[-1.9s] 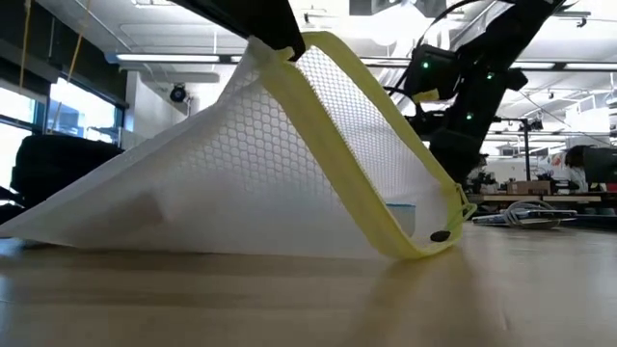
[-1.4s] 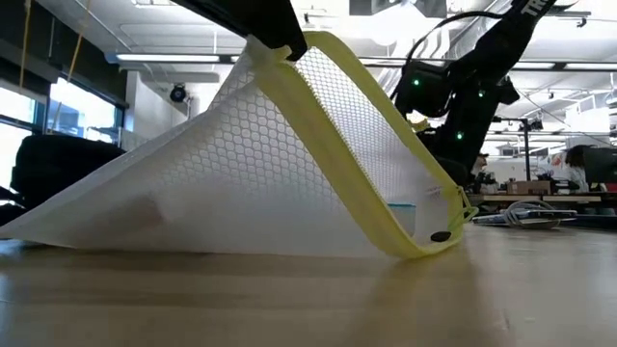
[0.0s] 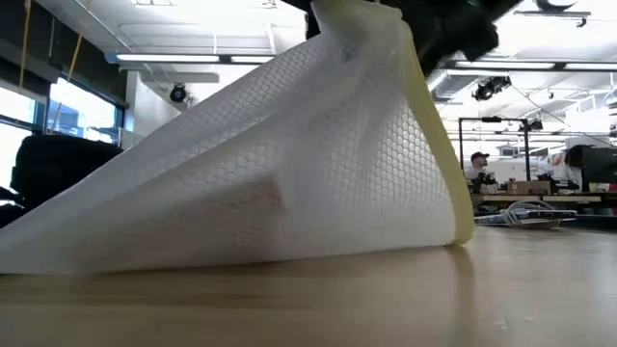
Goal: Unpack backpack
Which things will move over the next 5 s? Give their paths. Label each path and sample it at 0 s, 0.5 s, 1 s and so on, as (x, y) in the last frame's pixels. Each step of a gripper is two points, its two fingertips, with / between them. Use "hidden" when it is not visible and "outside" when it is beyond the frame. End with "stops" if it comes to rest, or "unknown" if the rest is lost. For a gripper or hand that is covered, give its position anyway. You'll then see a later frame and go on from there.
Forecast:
translucent mesh pouch with green trim: (275, 166) (271, 166) (266, 170) (236, 178) stops
small blue and white box: (323, 188) (323, 221) (315, 227) (284, 226) (281, 225) (280, 224) (280, 224) (278, 223) (284, 222) stops
robot's left gripper: outside outside outside (299, 41)/(299, 41) (289, 76)/(289, 76) (289, 77)/(289, 77) (289, 76)/(289, 76) (285, 69)/(285, 69) (296, 68)/(296, 68) (299, 72)/(299, 72) (300, 62)/(300, 62)
robot's right gripper: (286, 130)/(286, 155) (487, 100)/(417, 130) (492, 90)/(488, 81) (352, 132)/(363, 142) (322, 196)/(330, 196) (315, 217)/(320, 217) (359, 225)/(359, 225) (401, 204)/(401, 204) (368, 190)/(368, 191) (372, 231)/(376, 230) (428, 213)/(428, 213)

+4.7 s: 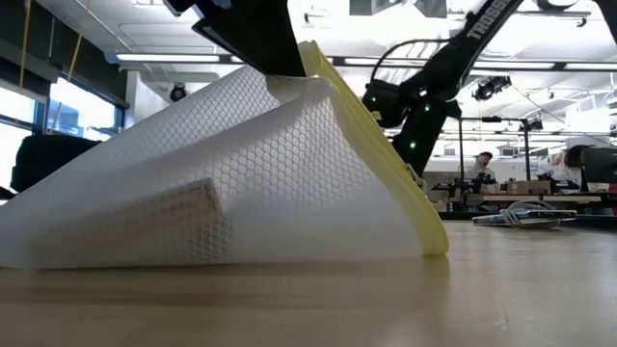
translucent mesh pouch with green trim: (236, 178) (232, 177) (243, 170) (230, 163) (229, 162) (288, 162) (389, 179) (470, 208) (468, 214) stops
small blue and white box: (287, 227) (281, 227) (268, 219) (250, 215) (250, 219) (311, 204) (357, 193) hidden hidden hidden hidden
tape roll in clear dispenser: hidden (463, 120) (378, 128) (307, 163) (286, 198) hidden hidden hidden hidden hidden hidden
robot's left gripper: (303, 69)/(303, 69) (298, 58)/(298, 58) (321, 17)/(321, 17) outside outside (319, 1)/(319, 1) (458, 32)/(460, 31) (502, 26)/(529, 6) (405, 128)/(415, 124) (354, 177)/(366, 168) (355, 197)/(369, 187)
robot's right gripper: (389, 239)/(390, 238) (453, 160)/(453, 160) (388, 102)/(388, 102) (287, 181)/(284, 176) (333, 197)/(317, 182) (415, 111)/(387, 100) (591, 83)/(540, 78) outside/(604, 64) outside outside outside

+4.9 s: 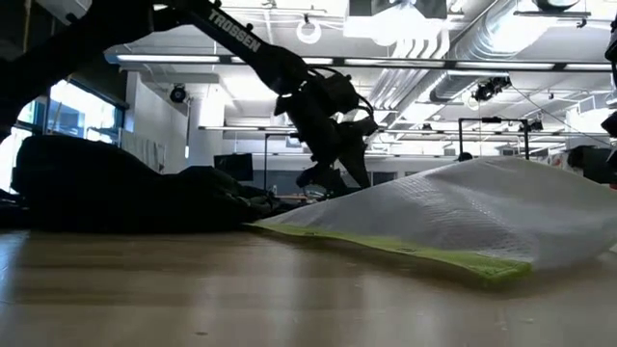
translucent mesh pouch with green trim: (468, 214) (468, 213) (487, 218) (477, 212) (477, 212) (468, 187) (460, 162) (434, 151) (398, 148) (362, 145) (362, 135)
small blue and white box: hidden hidden hidden hidden hidden hidden (439, 140) (424, 129) (400, 110) (376, 92) (378, 87)
tape roll in clear dispenser: hidden hidden hidden hidden hidden hidden (390, 145) (395, 148) (402, 153) (410, 159) (400, 159)
robot's left gripper: (354, 196)/(368, 186) (359, 203)/(375, 194) (388, 221)/(405, 210) (400, 221)/(401, 220) (405, 220)/(405, 220) (405, 219)/(405, 219) (413, 135)/(413, 135) (361, 26)/(361, 26) outside outside outside
robot's right gripper: outside outside/(615, 161) outside/(615, 158) outside outside outside outside (571, 54)/(571, 54) (551, 14)/(551, 14) (577, 72)/(577, 72) outside

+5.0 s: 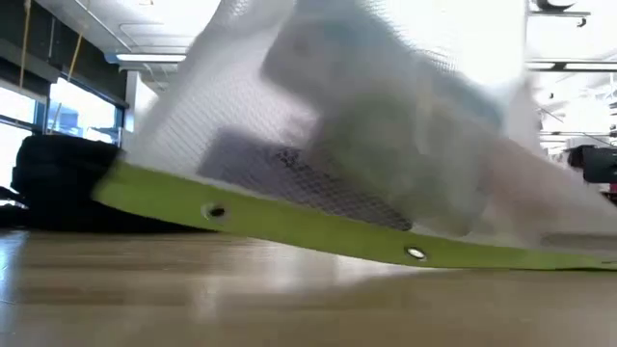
translucent mesh pouch with green trim: (362, 135) (333, 120) (330, 120) (330, 119) (344, 121) (367, 124) (382, 122) (393, 117) (395, 92) (386, 96) (357, 106)
small blue and white box: (378, 87) (352, 96) (350, 96) (349, 95) (363, 88) (386, 77) (406, 72) (425, 72) (443, 58) (439, 63) (434, 58)
tape roll in clear dispenser: (400, 159) (390, 159) (390, 159) (389, 158) (402, 158) (425, 159) (450, 159) (477, 159) (506, 154) (501, 159) (501, 164)

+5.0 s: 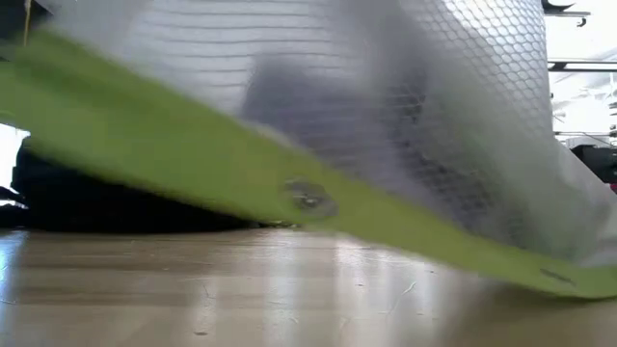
translucent mesh pouch with green trim: (357, 106) (326, 93) (318, 100) (318, 106) (318, 120) (330, 111) (339, 114) (345, 129) (337, 146) (333, 154) (317, 168)
small blue and white box: (434, 58) hidden hidden hidden hidden hidden hidden hidden hidden (328, 111) (316, 121)
tape roll in clear dispenser: (501, 164) (440, 135) (422, 133) (434, 145) (415, 154) (434, 137) (452, 147) (468, 160) (449, 180) (356, 167) (334, 191)
robot's left gripper: outside outside outside outside outside outside outside outside outside outside (321, 22)/(321, 22)
robot's right gripper: outside outside outside outside outside outside outside outside outside outside (418, 23)/(408, 19)

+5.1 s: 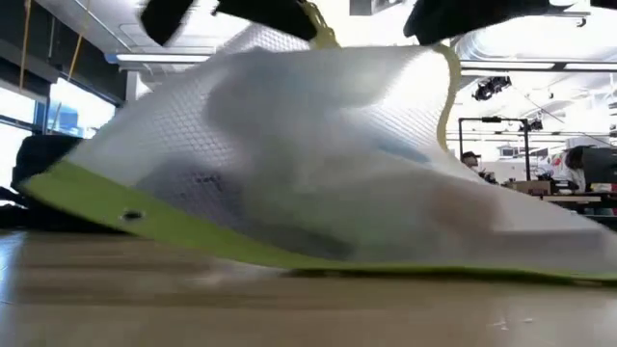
translucent mesh pouch with green trim: (313, 172) (309, 172) (305, 173) (304, 173) (311, 177) (315, 177) (317, 177) (320, 176) (349, 176) (342, 183) (323, 193)
small blue and white box: (313, 123) (313, 124) (313, 125) (313, 125) (316, 131) (319, 134) (322, 135) (325, 136) (343, 139) (341, 142) (333, 145)
tape roll in clear dispenser: (333, 198) (357, 200) (381, 202) (386, 202) (392, 206) (393, 207) (393, 206) (393, 205) (399, 203) (445, 213) (501, 227)
robot's left gripper: (316, 13)/(316, 13) outside (311, 0)/(311, 0) (310, 0)/(310, 0) (302, 12)/(302, 12) (301, 15)/(301, 15) (303, 17)/(303, 17) (305, 22)/(305, 22) (318, 27)/(318, 27) (320, 21)/(321, 22) (316, 39)/(317, 40)
robot's right gripper: (418, 39)/(407, 35) outside (306, 4)/(292, 13) (311, 35)/(309, 36) (319, 19)/(318, 19) (312, 2)/(306, 7) (308, 15)/(302, 21) (309, 12)/(309, 12) outside (341, 2)/(341, 2) (341, 2)/(341, 2)

